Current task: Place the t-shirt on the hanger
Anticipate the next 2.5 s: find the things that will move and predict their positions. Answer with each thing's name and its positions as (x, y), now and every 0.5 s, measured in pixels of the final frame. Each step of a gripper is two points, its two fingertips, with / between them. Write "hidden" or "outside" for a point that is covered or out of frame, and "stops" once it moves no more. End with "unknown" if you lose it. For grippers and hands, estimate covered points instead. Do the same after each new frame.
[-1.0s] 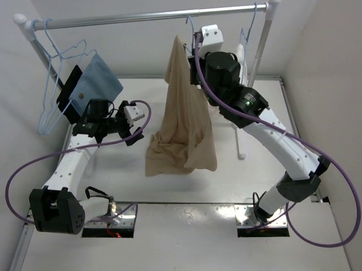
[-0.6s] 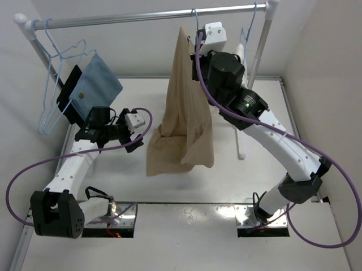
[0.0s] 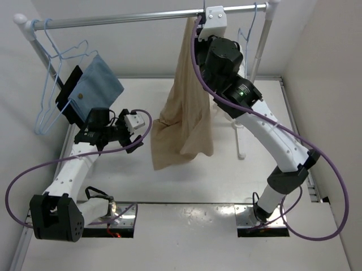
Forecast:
light blue wire hanger: (204, 46) (204, 54) stops
robot's left gripper: (134, 126)/(143, 143) (134, 126)/(143, 144) (134, 127)/(144, 144) (133, 136)/(143, 151) (128, 146)/(140, 159) (125, 147)/(137, 160)
robot's right gripper: (202, 37)/(203, 37) (202, 51)/(206, 50) (192, 59)/(217, 53) (203, 116)/(221, 98) (205, 176)/(220, 171) (224, 172)/(241, 179)

